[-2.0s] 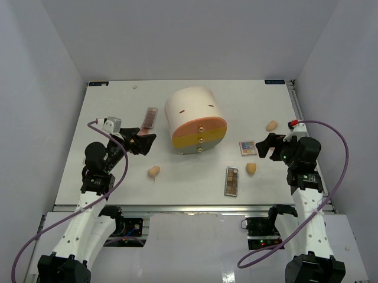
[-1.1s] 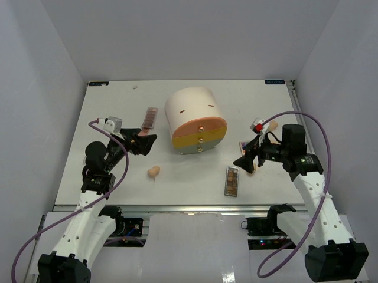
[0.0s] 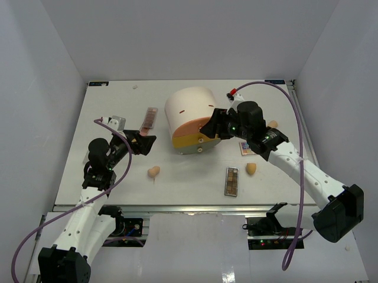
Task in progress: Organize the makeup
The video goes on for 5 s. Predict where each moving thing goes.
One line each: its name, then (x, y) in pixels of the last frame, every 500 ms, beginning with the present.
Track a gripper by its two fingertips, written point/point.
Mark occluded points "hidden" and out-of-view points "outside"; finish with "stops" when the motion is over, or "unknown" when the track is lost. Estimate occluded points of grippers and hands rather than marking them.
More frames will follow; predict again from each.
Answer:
orange drawer: (200, 126) (200, 126) (200, 126) (200, 126) (200, 131) (202, 134) (204, 136) stops
robot's left gripper: (139, 131)/(155, 136) (139, 130)/(155, 136) (139, 130)/(154, 135) (139, 130)/(154, 135) (139, 131)/(155, 136) (139, 131)/(155, 136) (139, 131)/(155, 136) (140, 132)/(155, 137) (143, 141)/(157, 141) (153, 164)/(166, 162) (148, 165)/(161, 164)
robot's right gripper: (200, 130)/(212, 129) (198, 130)/(206, 131) (198, 128)/(205, 129) (199, 127)/(203, 128) (202, 134)/(206, 134) (205, 141)/(208, 141) (207, 146)/(211, 145) (208, 147)/(220, 143) (225, 162)/(234, 147) (237, 156)/(245, 144) (247, 156)/(253, 144)

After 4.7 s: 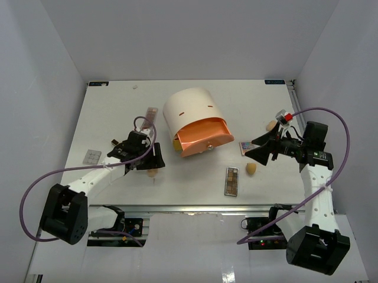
beige gourd-shaped makeup sponge: (154, 172) (152, 169) (153, 161) (186, 141) (207, 127) hidden (217, 133) stops
orange teardrop makeup sponge: (251, 169) (251, 169) (251, 169) (251, 169) (251, 169) (251, 169) (251, 169) (251, 169) (251, 169) (251, 168) (243, 141)
robot's left gripper: (151, 166)/(164, 165) (149, 167)/(156, 167) (155, 151)/(157, 151) (187, 117)/(188, 118) (212, 123)/(214, 124) (207, 121)/(214, 125) (202, 118)/(215, 125) (155, 124)/(173, 130) (141, 142)/(159, 146) stops
robot's right gripper: (244, 152)/(251, 141) (253, 155)/(260, 144) (256, 155)/(264, 143) (256, 156)/(265, 144) (257, 156)/(265, 143) (257, 155)/(266, 143) (257, 155)/(267, 143) (265, 148)/(281, 139) (251, 168)/(263, 161) (250, 170)/(255, 167) (255, 138)/(257, 137)

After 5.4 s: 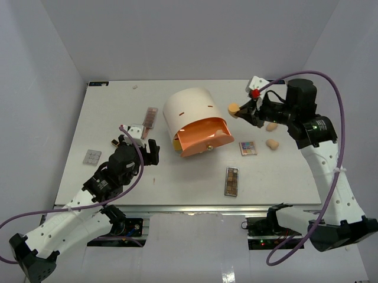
orange teardrop makeup sponge: (234, 110) (207, 120) (196, 129) (190, 136) (189, 142) (189, 145) stops
beige gourd-shaped makeup sponge: (272, 144) (272, 144) (272, 144) (272, 144) (272, 144) (273, 144) (274, 143) (256, 129) (227, 120) (210, 127) (204, 137)
robot's right gripper: (235, 113)/(236, 111) (206, 126)/(207, 121) (203, 131)/(206, 121) (213, 128)/(219, 112) (258, 139)/(271, 131) (267, 147)/(279, 141) (274, 144)/(276, 143) (267, 126)/(268, 125) (223, 117)/(224, 116) (210, 128)/(211, 123) (214, 126)/(219, 116)

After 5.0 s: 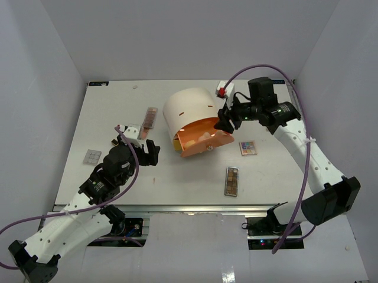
beige egg-shaped makeup sponge: hidden hidden (272, 126) (268, 121) (261, 114) (254, 106) (211, 123) (194, 131) (187, 132) stops
robot's left gripper: (141, 142)/(159, 146) (141, 142)/(159, 146) (142, 142)/(159, 146) (142, 142)/(159, 146) (141, 141)/(159, 145) (141, 141)/(159, 145) (141, 141)/(159, 145) (141, 142)/(159, 145) (143, 140)/(161, 145) (164, 102)/(182, 108) (163, 87)/(177, 88)
robot's right gripper: (214, 126)/(219, 116) (256, 114)/(267, 112) (271, 121)/(282, 125) (270, 122)/(278, 126) (274, 124)/(274, 125) (260, 102)/(261, 102) (206, 120)/(207, 119) (198, 135)/(199, 124) (203, 131)/(203, 125) (218, 159)/(218, 158) (219, 165)/(219, 165)

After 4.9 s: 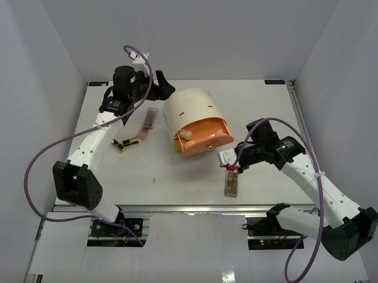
orange drawer: (204, 137) (204, 137) (202, 133) (199, 128) (199, 128) (199, 128) (199, 128) (199, 128) (198, 130) (197, 132) (198, 133)
yellow drawer: (200, 139) (200, 139) (200, 139) (200, 139) (200, 139) (200, 139) (200, 139) (200, 139) (199, 143) (199, 148) (201, 149)
robot's left gripper: (160, 87)/(175, 89) (174, 95)/(185, 96) (176, 96)/(185, 99) (175, 96)/(184, 98) (171, 95)/(182, 95) (168, 92)/(180, 92) (168, 94)/(180, 94) (169, 94)/(180, 94) (169, 95)/(181, 94) (169, 95)/(180, 94) (161, 88)/(175, 94)
robot's right gripper: (220, 166)/(220, 166) (217, 161)/(216, 161) (207, 140)/(207, 138) (204, 135)/(205, 131) (206, 151)/(214, 141) (199, 143)/(210, 140) (197, 141)/(205, 140) (200, 140)/(203, 140) (201, 149)/(204, 148) (202, 157)/(205, 156) (204, 158)/(207, 156)

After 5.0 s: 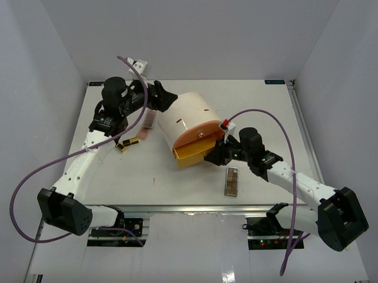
robot's left gripper: (163, 89)/(177, 96) (183, 126)/(197, 139) (179, 120)/(194, 131) (179, 116)/(195, 126) (179, 117)/(197, 127) (160, 116)/(181, 125) (147, 146)/(166, 153) stops
robot's right gripper: (204, 158)/(207, 156) (205, 157)/(208, 155) (207, 157)/(209, 155) (208, 157)/(211, 154) (208, 162)/(218, 150) (230, 167)/(236, 151) (246, 153)/(260, 146) (243, 153)/(260, 150) (240, 146)/(257, 144) (240, 143)/(257, 144) (243, 143)/(257, 144)

